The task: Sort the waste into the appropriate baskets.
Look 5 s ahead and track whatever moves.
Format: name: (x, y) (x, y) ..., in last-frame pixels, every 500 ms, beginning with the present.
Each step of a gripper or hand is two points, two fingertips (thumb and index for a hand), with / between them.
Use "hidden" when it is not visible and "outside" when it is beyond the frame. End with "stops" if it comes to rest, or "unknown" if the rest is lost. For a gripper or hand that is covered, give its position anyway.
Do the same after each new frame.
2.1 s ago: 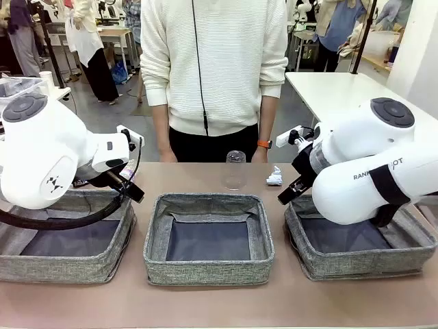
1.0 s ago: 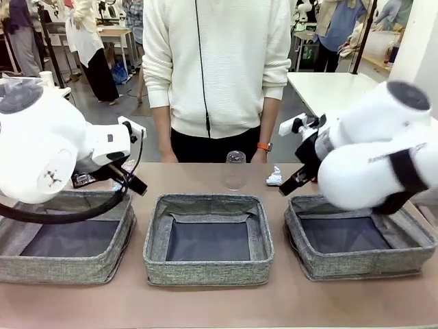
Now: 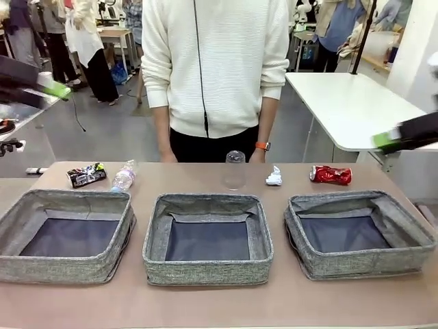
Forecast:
hand on the right: (249, 169)/(255, 176) (265, 156)/(274, 164) (282, 143)/(293, 151) (292, 137)/(309, 148) (298, 136)/(321, 150) (299, 136)/(322, 150) (298, 136)/(321, 150) (298, 135)/(321, 150) stops
robot's left gripper: (77, 102)/(57, 108) outside outside outside stops
robot's right gripper: (376, 150)/(367, 144) outside outside outside outside (437, 151)/(434, 154) (429, 148)/(425, 161) (357, 156)/(360, 179) (350, 162)/(351, 183) (349, 162)/(349, 179) (336, 161)/(334, 176)

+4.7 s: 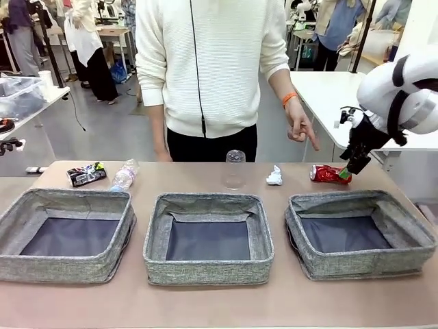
crushed red can: (332, 175) (332, 175) (332, 175) (331, 175) (331, 176) (330, 177) (329, 176) (348, 164) (396, 142) (388, 158) (384, 154)
hand on the left: (172, 169)/(166, 176) (173, 169)/(166, 177) (173, 169)/(167, 177) (172, 169)/(166, 177) (172, 169)/(166, 177) (173, 169)/(167, 177) (173, 169)/(167, 177) (170, 170)/(164, 177) (166, 171)/(161, 178) (158, 169)/(153, 176) (157, 169)/(152, 176)
hand on the right: (295, 135)/(318, 150) (295, 135)/(317, 151) (295, 136)/(317, 151) (294, 136)/(316, 151) (295, 135)/(317, 150) (294, 135)/(316, 150) (293, 135)/(315, 149) (283, 142)/(301, 153) (253, 167)/(259, 175) (243, 167)/(249, 174) (240, 168)/(246, 175)
robot's right gripper: (344, 160)/(342, 176) (332, 163)/(330, 179) (328, 170)/(326, 185) (329, 170)/(327, 185) (327, 181)/(327, 184) (326, 181)/(326, 182) (326, 179)/(326, 184) (329, 176)/(329, 180) (386, 149)/(382, 152) (379, 171)/(375, 176) (383, 165)/(378, 169)

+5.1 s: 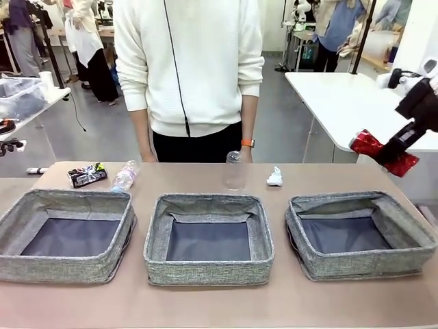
crushed red can: (384, 153) (337, 105) (302, 84) (267, 64) (232, 43) (232, 43) (233, 43) (233, 43) (233, 43) (220, 48) (154, 73)
hand on the left: (157, 169)/(152, 176) (166, 169)/(161, 176) (170, 169)/(164, 176) (173, 169)/(167, 177) (176, 169)/(170, 177) (175, 169)/(169, 177) (174, 169)/(168, 177) (160, 145)/(150, 153) (135, 148)/(110, 162) (123, 157)/(89, 174) (123, 156)/(90, 174)
hand on the right: (240, 168)/(246, 175) (244, 169)/(250, 176) (246, 169)/(252, 177) stops
robot's right gripper: (380, 161)/(374, 165) (342, 122)/(330, 122) (271, 77)/(254, 75) (247, 66)/(230, 67) (246, 64)/(228, 65) (246, 63)/(229, 64) (246, 63)/(229, 65) (246, 63)/(229, 65) (246, 63)/(229, 65) (246, 63)/(229, 65) (193, 73)/(178, 76)

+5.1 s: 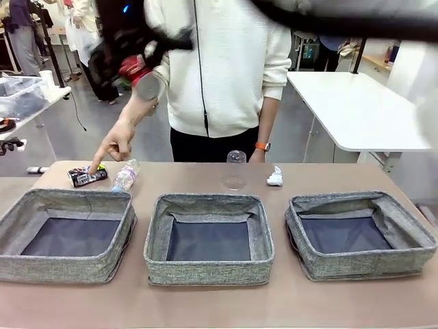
crushed red can: (141, 77) (56, 110) (32, 129) (39, 194) (51, 209) (62, 231) (65, 240) stops
hand on the left: (123, 156)/(90, 174) (124, 156)/(90, 173) (124, 156)/(91, 173) (124, 156)/(91, 173) (124, 156)/(91, 173) (124, 156)/(93, 173) (125, 156)/(94, 172) (178, 149)/(172, 156) (158, 164)/(151, 171) (159, 165)/(152, 172) (162, 165)/(155, 173)
hand on the right: (248, 169)/(254, 176) (248, 169)/(253, 176) (248, 169)/(254, 176) outside outside outside outside (240, 168)/(245, 175) (231, 167)/(236, 174) (233, 168)/(238, 175) (239, 168)/(243, 175)
robot's right gripper: (162, 83)/(148, 87) (63, 114)/(49, 120) (44, 136)/(33, 143) (52, 204)/(44, 213) (63, 203)/(55, 211) (70, 190)/(48, 216) (72, 187)/(48, 213) (83, 161)/(56, 184) (163, 148)/(133, 166) (206, 171)/(174, 189) (213, 142)/(177, 142)

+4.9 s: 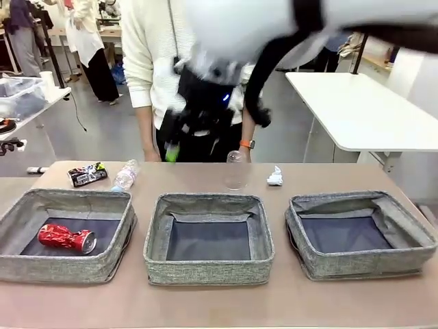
hand on the left: (161, 165)/(154, 173) (165, 166)/(158, 173) (170, 166)/(163, 174) (174, 167)/(167, 175) (176, 167)/(169, 175) (176, 167)/(169, 175) (176, 167)/(169, 175) (176, 167)/(169, 174) (177, 167)/(170, 174) (179, 145)/(174, 153) (158, 136)/(139, 147)
hand on the right: (238, 168)/(243, 175) (241, 168)/(246, 176) (243, 168)/(248, 176) (245, 169)/(251, 176) stops
robot's left gripper: outside outside/(2, 147) outside outside stops
robot's right gripper: (205, 155)/(170, 164) (272, 133)/(253, 101) (311, 159)/(310, 118) (311, 159)/(310, 118) (311, 159)/(310, 118) (349, 169)/(353, 125) (402, 169)/(408, 127) stops

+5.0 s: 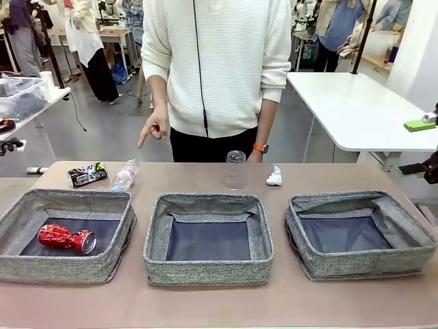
clear plastic bottle with blue cap: (125, 176) (125, 176) (125, 176) (125, 176) (125, 176) (125, 176) (125, 176) (124, 177) (121, 176) (116, 170) (100, 154)
hand on the left: (158, 136)/(139, 147) (156, 136)/(136, 147) (155, 137)/(135, 148) (156, 137)/(135, 149) (157, 137)/(136, 149) (158, 137)/(137, 149) (159, 138)/(140, 151) (160, 138)/(141, 151) (160, 138)/(140, 151) (165, 140)/(155, 151) (170, 156)/(164, 164)
robot's left gripper: outside outside (79, 126)/(56, 139) (90, 141)/(64, 147) (99, 165)/(69, 166) (123, 167)/(96, 168) (135, 176)/(109, 176) (129, 182)/(120, 182) (127, 180)/(122, 180) (126, 178)/(120, 178) (112, 155)/(106, 156)

